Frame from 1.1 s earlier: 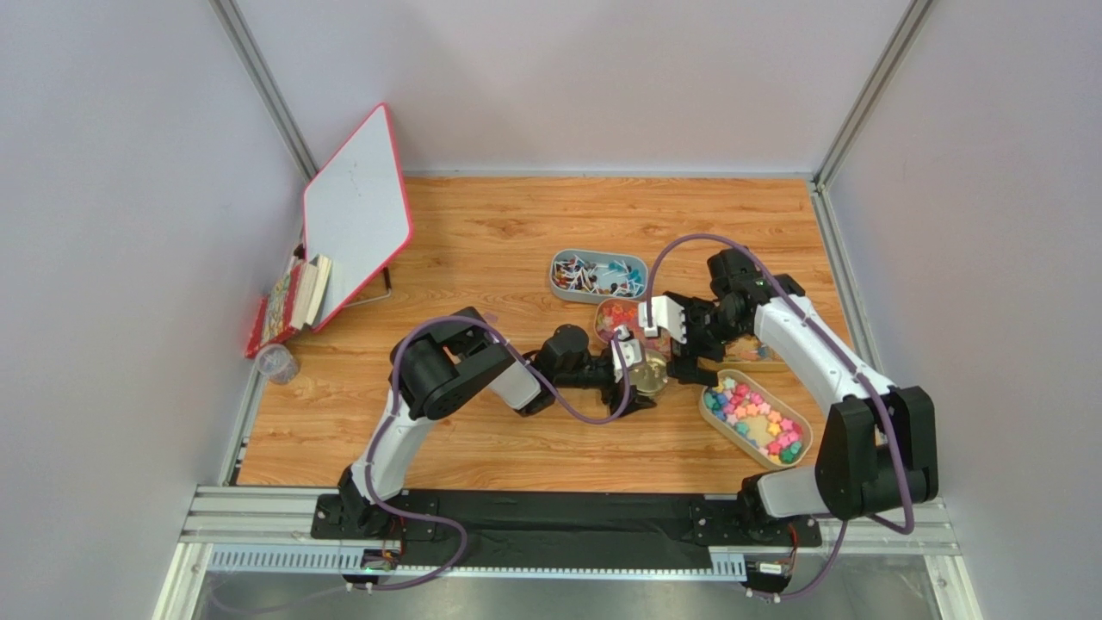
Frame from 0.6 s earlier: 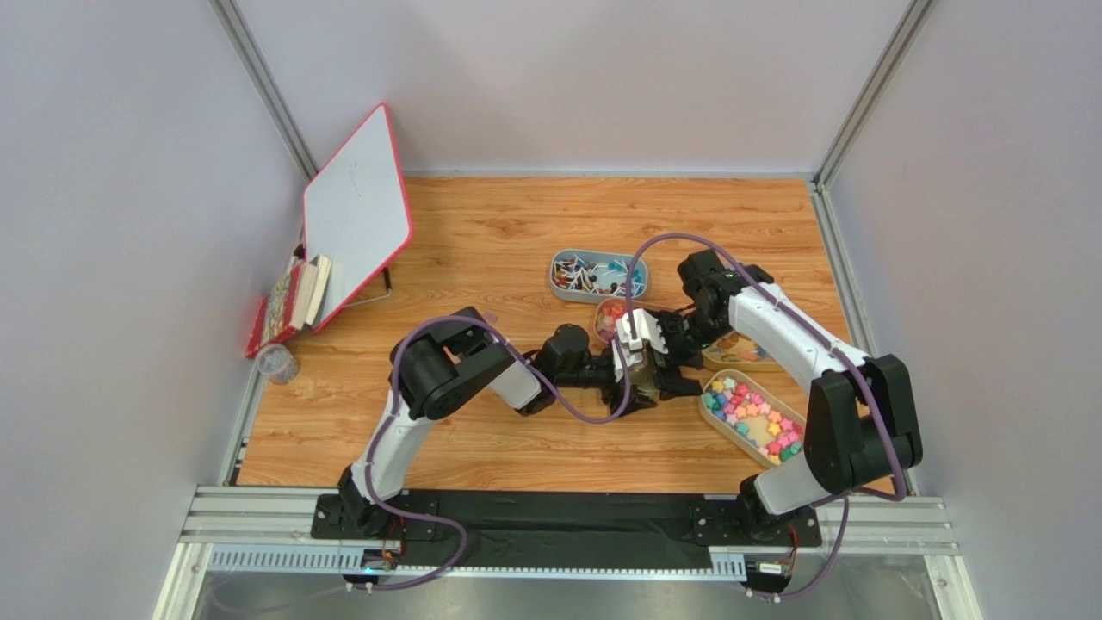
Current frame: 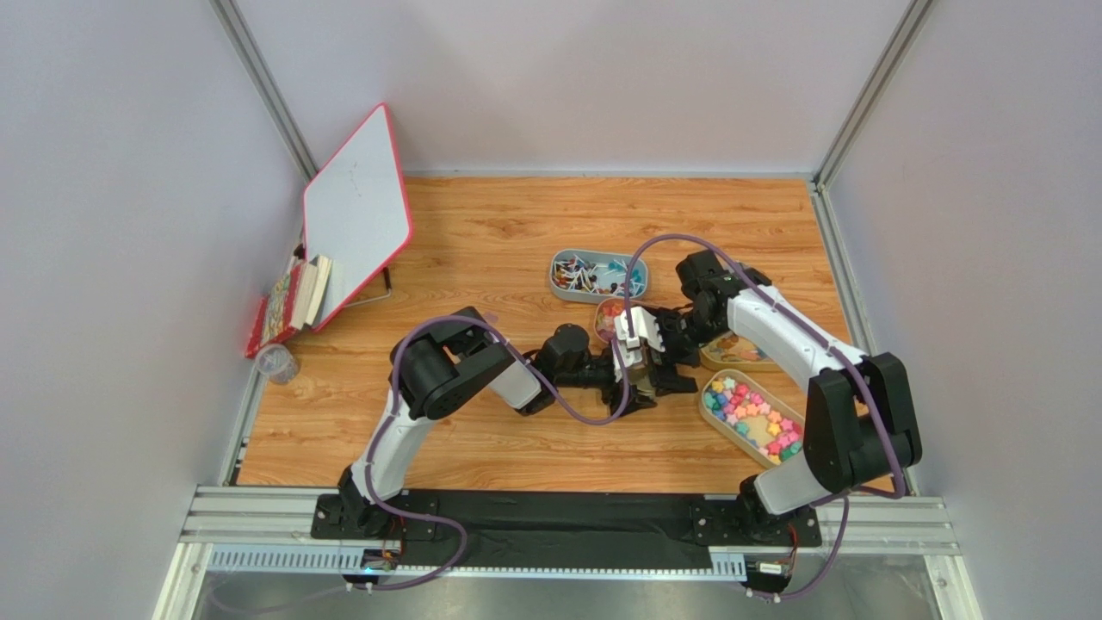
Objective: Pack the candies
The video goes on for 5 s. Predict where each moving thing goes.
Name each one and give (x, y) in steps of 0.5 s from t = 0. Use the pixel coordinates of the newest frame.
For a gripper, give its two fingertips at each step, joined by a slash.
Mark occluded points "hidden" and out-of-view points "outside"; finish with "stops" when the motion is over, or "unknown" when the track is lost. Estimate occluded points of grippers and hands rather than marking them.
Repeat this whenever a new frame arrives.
robot's right gripper: (657, 394)/(645, 348) (671, 407)/(661, 359) (693, 452)/(689, 402) (669, 406)/(666, 357) (659, 399)/(655, 351) (657, 394)/(654, 356) (653, 403)/(654, 363) (665, 404)/(665, 359) (660, 399)/(653, 353) stops

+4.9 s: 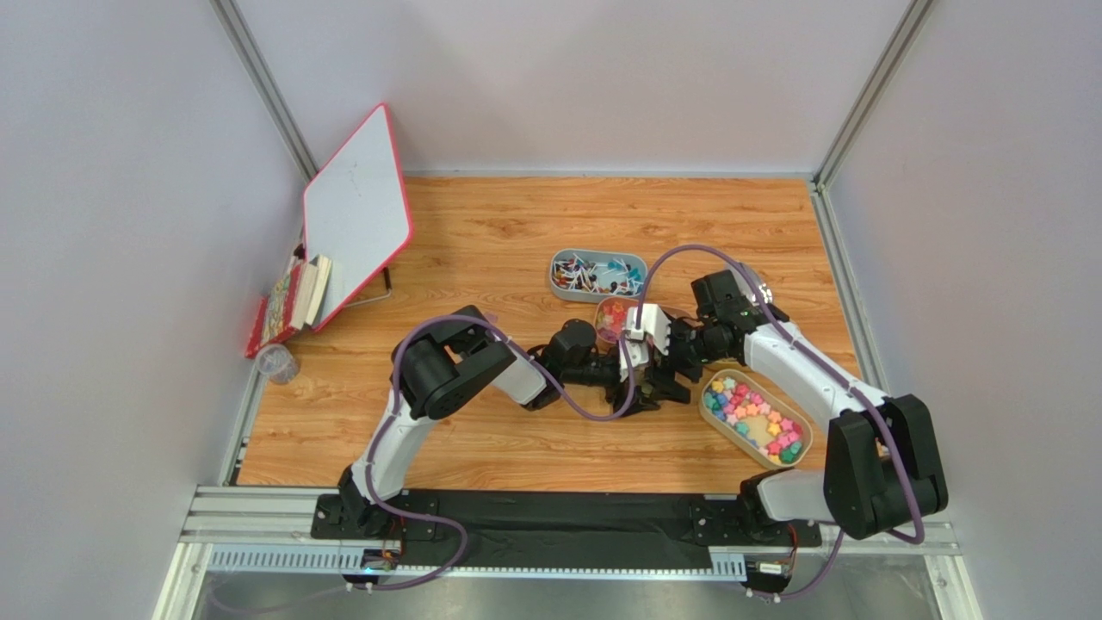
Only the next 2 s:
robot's left gripper: (651, 372)/(655, 411) (652, 372)/(656, 411) (654, 370)/(657, 412) (647, 371)/(650, 414) (591, 384)/(594, 426)
robot's right gripper: (653, 397)/(657, 357) (652, 395)/(662, 358) (658, 399)/(672, 358) (664, 398)/(678, 354) (692, 377)/(720, 336)

